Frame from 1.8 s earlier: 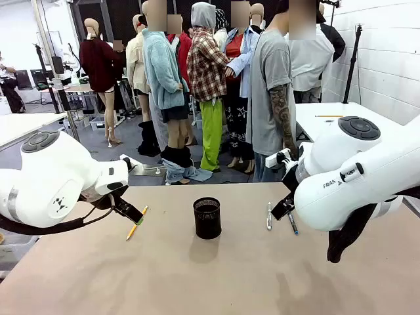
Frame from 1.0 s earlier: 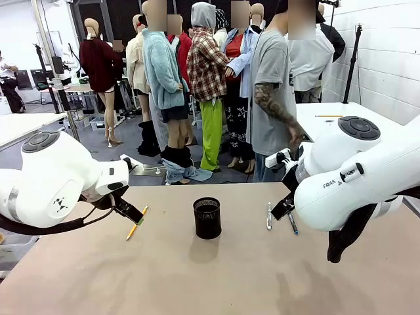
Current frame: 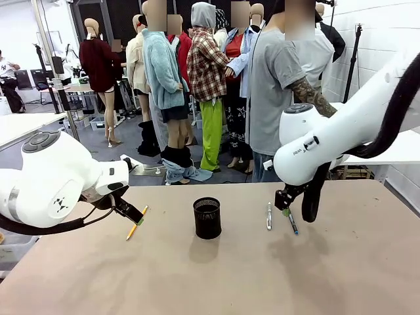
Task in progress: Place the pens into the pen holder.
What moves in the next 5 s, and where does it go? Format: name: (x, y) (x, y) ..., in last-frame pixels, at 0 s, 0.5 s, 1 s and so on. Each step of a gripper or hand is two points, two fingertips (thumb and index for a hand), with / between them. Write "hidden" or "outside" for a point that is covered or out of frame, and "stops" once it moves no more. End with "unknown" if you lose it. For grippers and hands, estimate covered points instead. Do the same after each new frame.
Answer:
black and blue pen: (292, 220) (292, 220) (292, 220) (292, 220) (294, 221) (290, 211) (269, 182) (239, 167) (219, 173) (205, 179) (201, 186)
hand on the left: (351, 119)/(358, 125) (353, 113)/(359, 119) (345, 101)/(349, 108) (317, 93)/(319, 102) (311, 96)/(312, 105) (315, 102)/(317, 110) (322, 105)/(325, 112) outside outside outside outside
robot's right gripper: (307, 202)/(286, 214) (308, 209)/(286, 220) (307, 216)/(285, 225) (300, 219)/(286, 224) (294, 222)/(291, 223) (296, 217)/(294, 218) (275, 183)/(273, 184) (239, 165)/(238, 165) (214, 177)/(213, 177) (206, 179)/(206, 179) (194, 186)/(194, 187)

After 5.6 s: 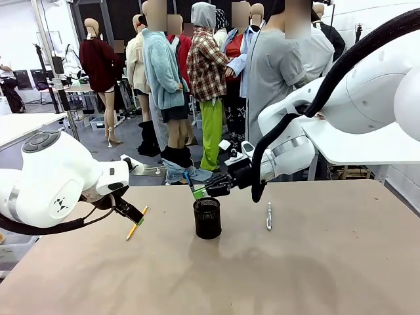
black and blue pen: (196, 194) (200, 203) (204, 211) stops
short orange pencil: hidden hidden hidden hidden hidden (239, 93) (218, 94) (204, 95) (202, 96) (201, 97) (209, 98)
hand on the left: (319, 116)/(324, 119) (312, 103)/(317, 107) (306, 90)/(310, 96) (295, 85)/(300, 92) (268, 89)/(273, 94) (243, 93)/(249, 97) (222, 97)/(229, 102) (209, 100)/(216, 106) (207, 101)/(214, 107) (207, 101)/(215, 108) (214, 100)/(222, 110)
hand on the right: outside outside outside outside outside (248, 89)/(236, 101) (225, 96)/(214, 106) (210, 101)/(200, 110) (208, 103)/(198, 113) (210, 108)/(201, 117) (219, 116)/(209, 130)
robot's right gripper: (194, 195)/(194, 196) (198, 195)/(198, 196) (199, 193)/(201, 199) (218, 164)/(219, 170) (251, 160)/(247, 167) (276, 195)/(267, 200) (269, 191)/(256, 195) (279, 203)/(265, 208) (277, 208)/(262, 213) (278, 213)/(263, 217) (273, 216)/(261, 219)

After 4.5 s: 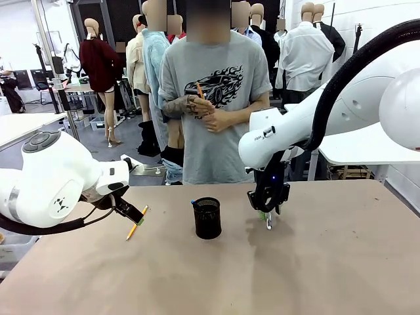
grey and white pen: (269, 216) (268, 216) (264, 218) (256, 206) (270, 182) (299, 157) (275, 156) (252, 154) (236, 155) (232, 160) (225, 169)
short orange pencil: (201, 97) (209, 98) (182, 107) (191, 153) (206, 189) (213, 205) (213, 209) (214, 214) (215, 217) stops
red pen: hidden (213, 110) (188, 124) (197, 171) (207, 202) (212, 211) (212, 214) (211, 218) stops
dark pen with white ends: (207, 109) (216, 110) (192, 123) (200, 170) (210, 205) (211, 220) stops
hand on the left: (207, 101)/(215, 108) (214, 100)/(222, 110) (188, 114)/(195, 127) (198, 153)/(201, 175) (212, 185)/(210, 207) (215, 194)/(201, 206) (200, 192)/(190, 202) (185, 190)/(180, 199) (176, 189)/(173, 197) (176, 188)/(173, 197) (179, 188)/(177, 197)
hand on the right: (210, 108)/(201, 117) (219, 116)/(209, 130) (216, 119)/(213, 131) (219, 123)/(217, 134) (220, 125)/(219, 137) (221, 131)/(219, 142) (232, 150)/(231, 160) (243, 169)/(244, 178) (250, 180)/(252, 189) (251, 180)/(254, 189) (255, 180)/(258, 189)
robot's right gripper: (278, 213)/(263, 217) (273, 216)/(261, 219) (268, 219)/(265, 220) (256, 210)/(254, 210) (267, 184)/(265, 185) (313, 166)/(313, 167) (309, 178)/(311, 180) (268, 160)/(270, 162) (233, 161)/(233, 163) (239, 160)/(240, 162) (220, 178)/(221, 180)

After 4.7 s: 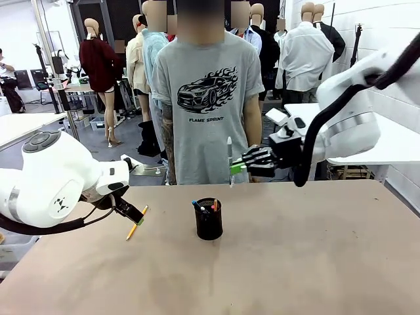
grey and white pen: (230, 162) (221, 174) (212, 185) (207, 190) (206, 193) (207, 203) (207, 211) stops
hand on the left: (176, 188)/(173, 197) (181, 188)/(179, 197) (187, 188)/(185, 196) (189, 188)/(187, 196) (189, 188)/(187, 196) (188, 188)/(186, 196) stops
hand on the right: (251, 180)/(254, 189) (258, 179)/(260, 188) (264, 179)/(266, 188) (265, 179)/(267, 188) (264, 179)/(266, 188) (263, 179)/(265, 188) (262, 179)/(264, 188) stops
robot's right gripper: (230, 167)/(231, 169) (216, 184)/(217, 186) (210, 189)/(212, 191) (204, 193)/(205, 194) (205, 196)/(206, 197) (205, 195)/(208, 198) (208, 188)/(214, 195) (237, 160)/(241, 168) (269, 157)/(270, 164) (291, 167)/(287, 168) (317, 177)/(307, 177)

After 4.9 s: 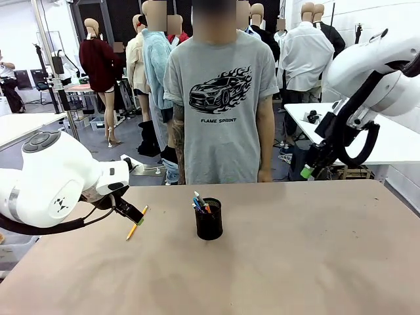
long yellow pencil with eraser: (137, 222) (137, 222) (137, 222) (137, 222) (137, 222) (137, 223) (137, 223) (137, 224) (142, 217) (149, 204) (156, 192)
robot's left gripper: (141, 221)/(121, 209) (141, 221)/(121, 209) (144, 222)/(124, 210) (146, 220)/(124, 211) (152, 225)/(130, 217) (149, 224)/(127, 218) (148, 226)/(128, 221) (145, 225)/(134, 222) (141, 223)/(140, 223) (143, 219)/(142, 218) (156, 193)/(155, 193)
robot's right gripper: (312, 176)/(303, 176) (324, 185)/(312, 186) stops

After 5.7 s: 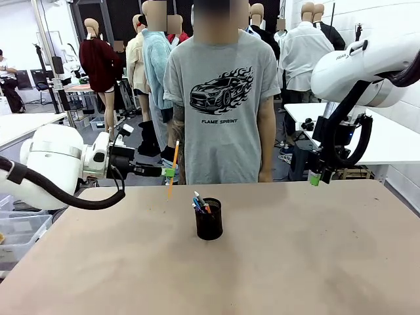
long yellow pencil with eraser: (173, 170) (184, 165) (195, 163) (212, 168) (222, 174) (221, 177) (220, 173) (217, 175) (216, 180) (217, 187) (217, 191)
robot's left gripper: (173, 174)/(173, 173) (187, 167)/(187, 167) (193, 167)/(192, 166) (215, 169)/(214, 169) (224, 180)/(224, 180) (222, 181)/(222, 180) (222, 177)/(221, 176) (217, 176)/(217, 176) (217, 182)/(217, 181) (218, 190)/(218, 190) (218, 193)/(217, 192)

